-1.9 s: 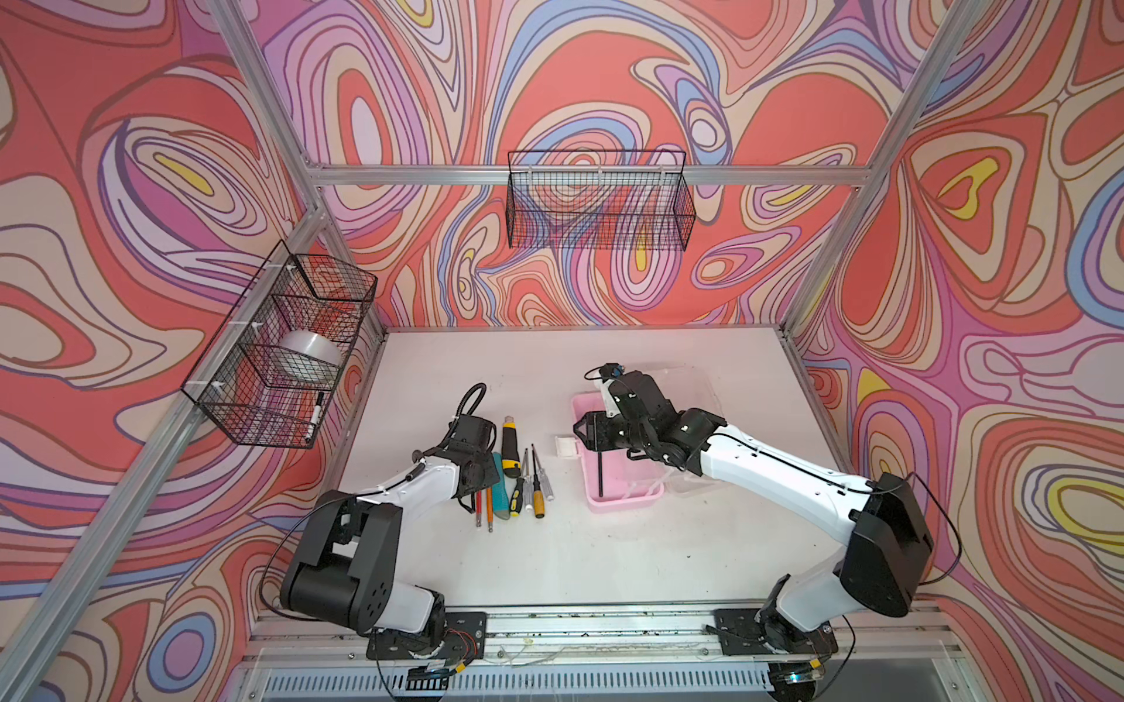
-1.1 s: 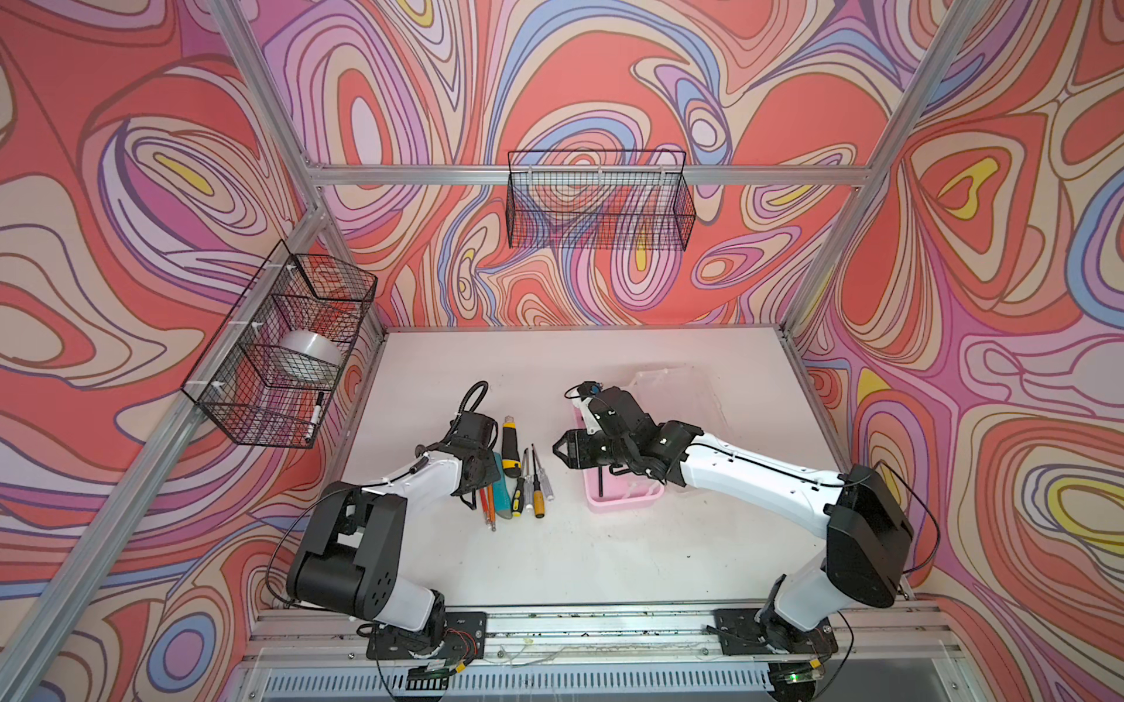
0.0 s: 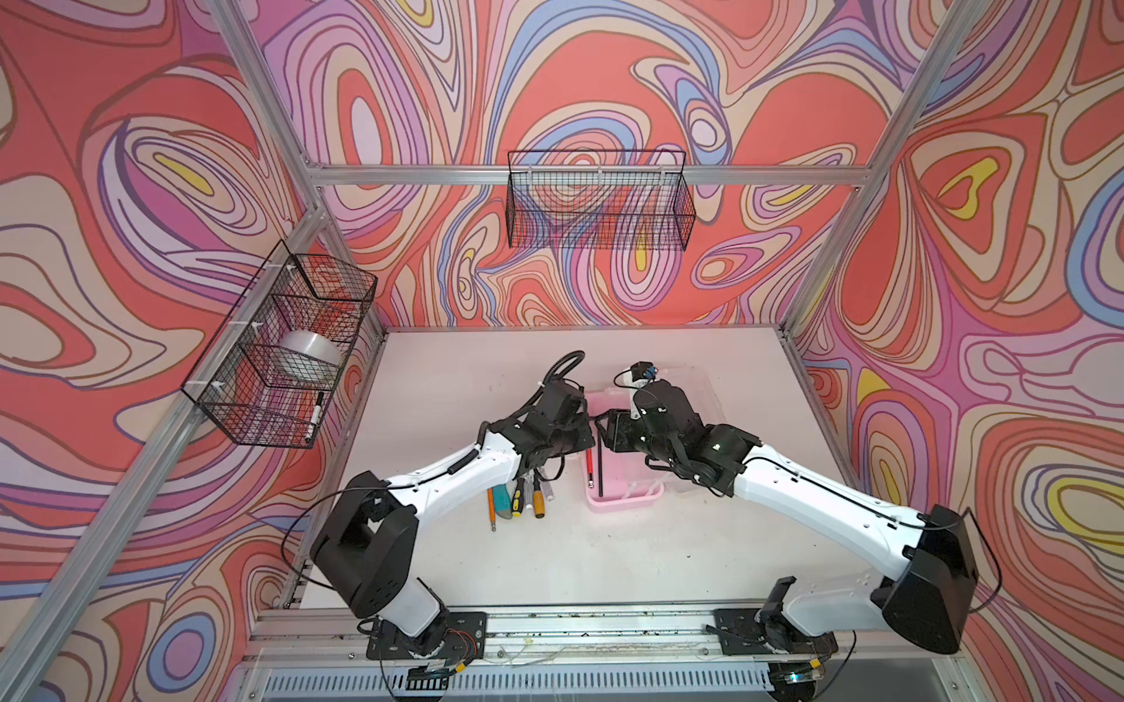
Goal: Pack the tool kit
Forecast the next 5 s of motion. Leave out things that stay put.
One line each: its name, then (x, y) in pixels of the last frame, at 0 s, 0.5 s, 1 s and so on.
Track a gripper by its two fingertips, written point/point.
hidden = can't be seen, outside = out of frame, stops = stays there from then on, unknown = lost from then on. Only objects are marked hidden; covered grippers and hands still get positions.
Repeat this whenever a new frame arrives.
red hex key: (588, 458) (608, 463) stops
orange hex key: (490, 502) (490, 502) (490, 502) (490, 502) (490, 502) (490, 502) (490, 502) (490, 502) (490, 502) (491, 499) (515, 476)
robot's left gripper: (588, 432)/(589, 432) (606, 442)/(608, 441) (607, 433)/(618, 430) (544, 422)/(560, 419) (475, 468)/(488, 463) (474, 476)/(486, 470) (477, 478)/(489, 472) (478, 476)/(489, 471) (480, 474)/(488, 470) (482, 471)/(484, 471) (479, 449)/(480, 449)
robot's right gripper: (597, 419)/(615, 419) (623, 417)/(642, 418) (625, 418)/(644, 419) (611, 416)/(629, 415) (545, 466)/(562, 460) (527, 487)/(543, 481) (524, 487)/(540, 482) (524, 489)/(541, 483) (524, 488)/(540, 482) (523, 487)/(539, 482) (529, 480)/(545, 476)

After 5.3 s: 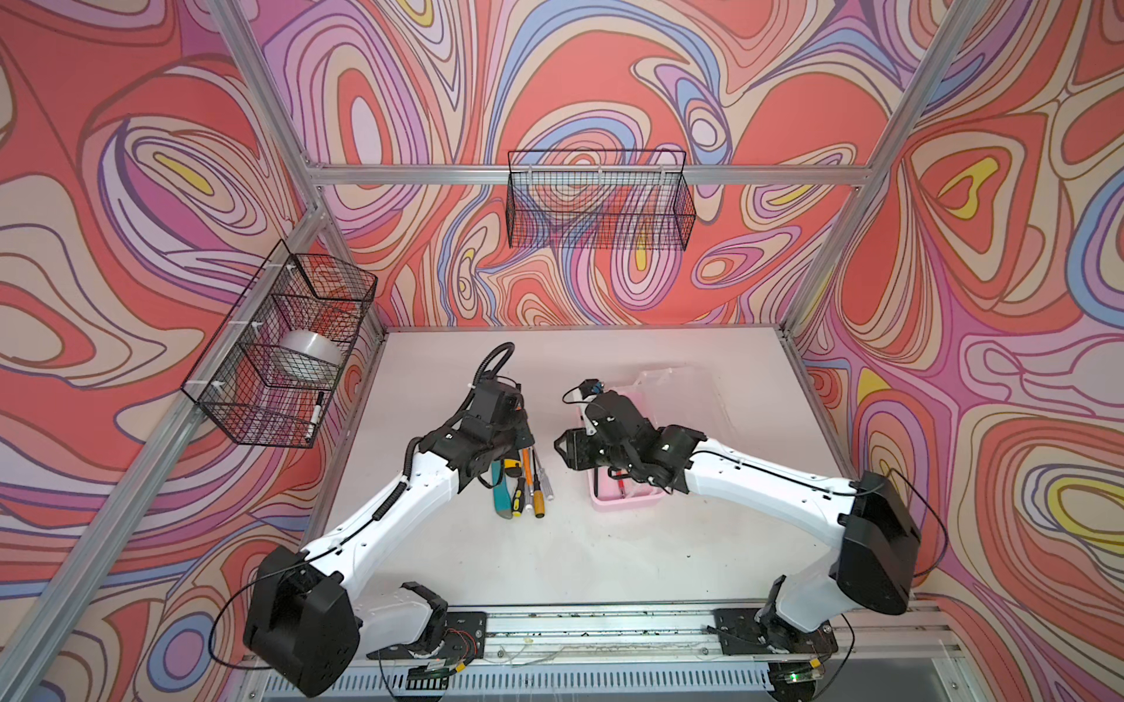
orange hex key: (527, 463) (569, 459) (603, 461) (616, 463) stops
robot's left gripper: (521, 426)/(521, 426) (596, 419)/(596, 419) (606, 428)/(607, 428) (608, 435)/(619, 432) (578, 403)/(602, 400) (479, 439)/(503, 429) (466, 486)/(486, 472) stops
robot's right gripper: (556, 444)/(574, 441) (612, 419)/(631, 418) (619, 425)/(638, 424) (615, 428)/(635, 427) (599, 404)/(620, 402) (554, 442)/(573, 435) (512, 455)/(537, 445) (498, 449)/(521, 440) stops

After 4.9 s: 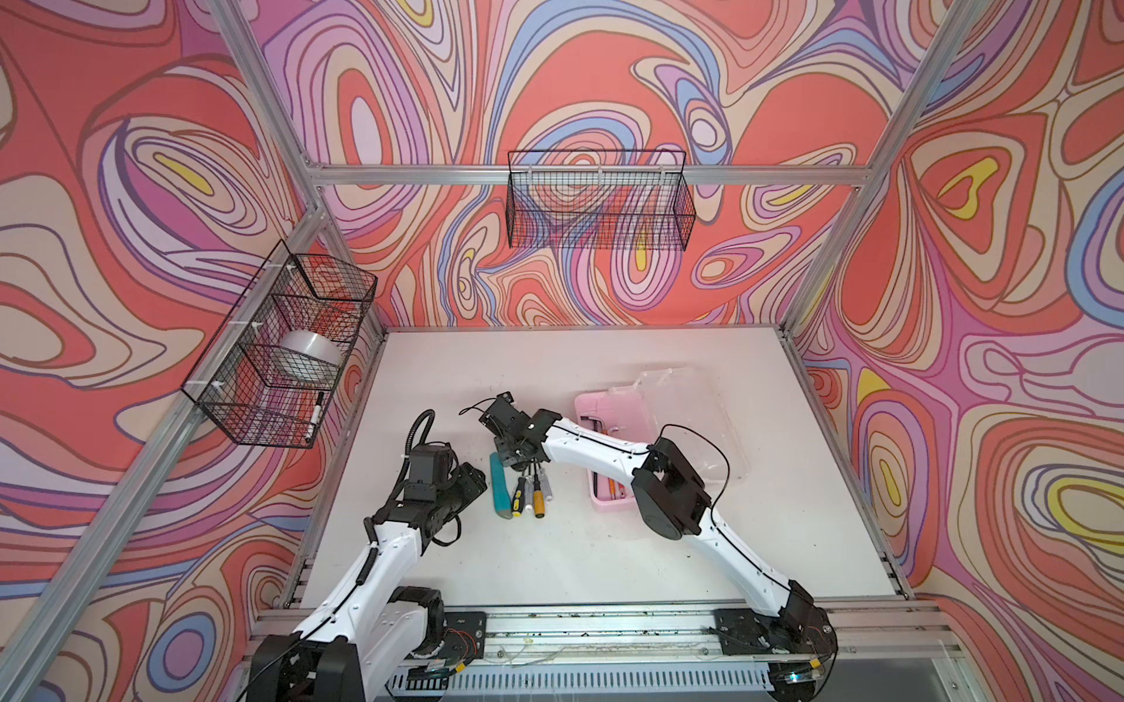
robot's left gripper: (462, 493)/(482, 476) (464, 494)/(483, 477) (464, 490)/(483, 473) (463, 482)/(482, 465) (457, 482)/(476, 466) (458, 473)/(476, 459) (471, 473)/(491, 460) (474, 473)/(495, 460) (467, 471)/(490, 456) (456, 502)/(476, 483) (449, 512)/(467, 491)
robot's right gripper: (506, 449)/(527, 441) (504, 449)/(523, 442) (502, 449)/(517, 443) (504, 451)/(517, 447) (520, 432)/(533, 428) (604, 425)/(619, 423) (624, 439)/(645, 436) (609, 417)/(633, 414) (521, 458)/(547, 445) (494, 482)/(517, 471) (487, 490)/(508, 480)

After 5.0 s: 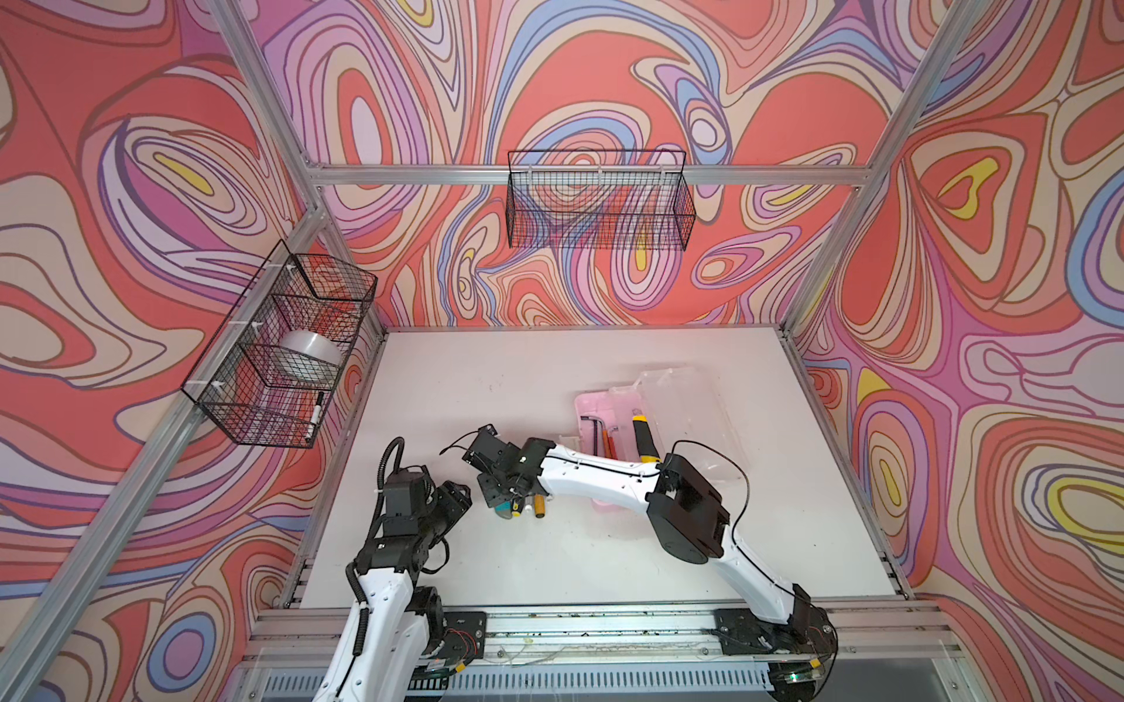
teal utility knife: (499, 484) (499, 484) (499, 484) (501, 484) (502, 484) hidden hidden (629, 441) stops
robot's left gripper: (449, 511)/(467, 490) (449, 514)/(467, 493) (448, 512)/(465, 491) (447, 510)/(465, 490) (446, 504)/(463, 484) (451, 496)/(468, 479) (510, 454)/(531, 444) (524, 450)/(547, 442) (519, 453)/(542, 445) (512, 464)/(535, 455) (511, 466)/(534, 457)
robot's right gripper: (488, 490)/(509, 480) (488, 492)/(506, 482) (491, 491)/(505, 484) (492, 489)/(502, 484) (491, 483)/(501, 478) (539, 432)/(550, 429) (618, 421)/(629, 420) (627, 434)/(643, 433) (614, 413)/(632, 412) (620, 424)/(624, 424) (621, 436)/(621, 436)

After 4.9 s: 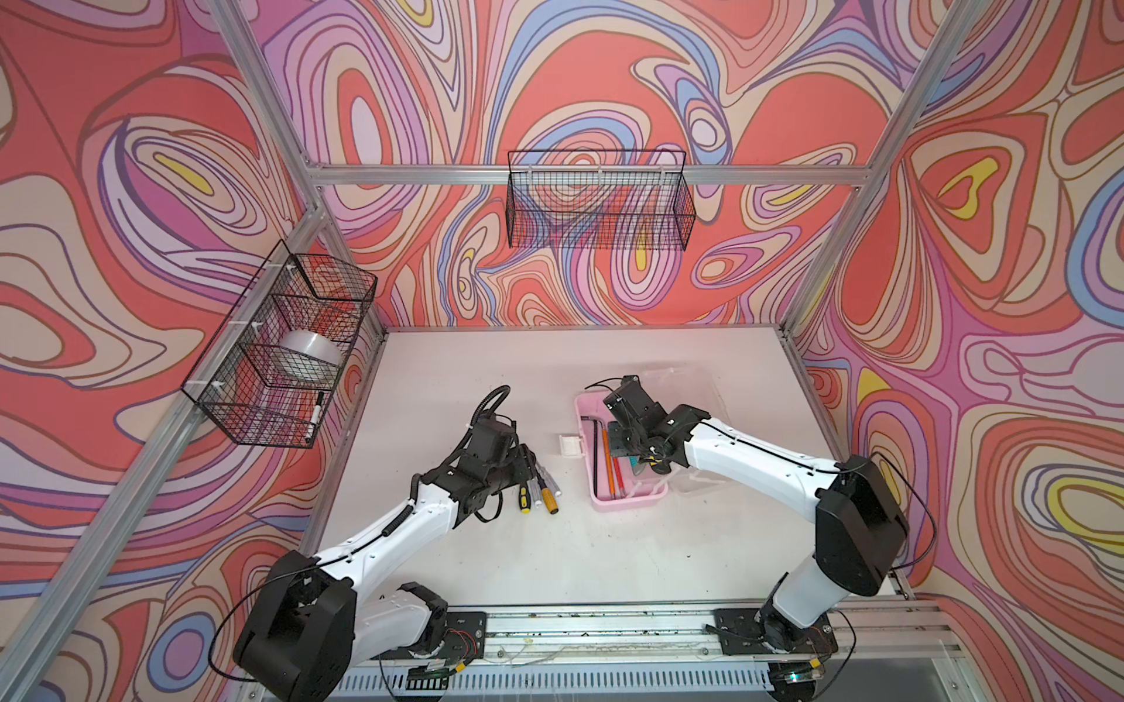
robot's left gripper: (511, 466)/(534, 458) (509, 465)/(533, 457) (506, 472)/(530, 464) (491, 507)/(515, 497) (497, 501)/(520, 491) (497, 500)/(520, 490) (497, 499)/(519, 489) (498, 495)/(520, 485) (505, 491)/(526, 481) (506, 490)/(527, 480) (509, 478)/(532, 469)
robot's right gripper: (622, 436)/(622, 436) (611, 421)/(622, 420) (551, 453)/(562, 449) (546, 502)/(562, 494) (544, 500)/(555, 494) (544, 504)/(553, 500) (545, 503)/(552, 500) (552, 484)/(558, 481) (653, 418)/(660, 417) (670, 433)/(678, 432) (666, 433)/(679, 431)

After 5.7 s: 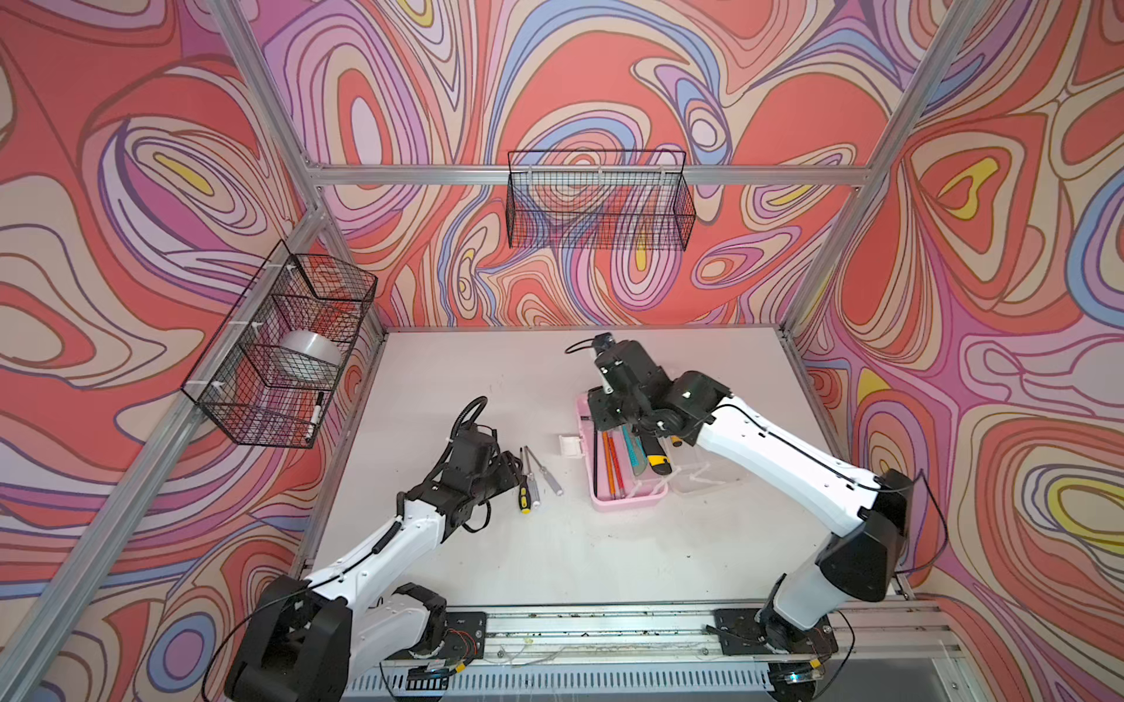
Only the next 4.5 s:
robot's left gripper: (498, 475)/(520, 464) (488, 496)/(508, 483) (489, 496)/(509, 484) (490, 497)/(509, 485) (491, 499)/(510, 487) (491, 498)/(511, 487) (494, 491)/(513, 479) stops
robot's right gripper: (591, 402)/(607, 396) (549, 461)/(561, 455) (547, 479)/(560, 473) (550, 490)/(560, 484) (552, 489)/(559, 485) (554, 489)/(558, 487) (570, 454)/(574, 453) (674, 432)/(678, 431) (684, 434)/(688, 434) (684, 436)/(695, 434)

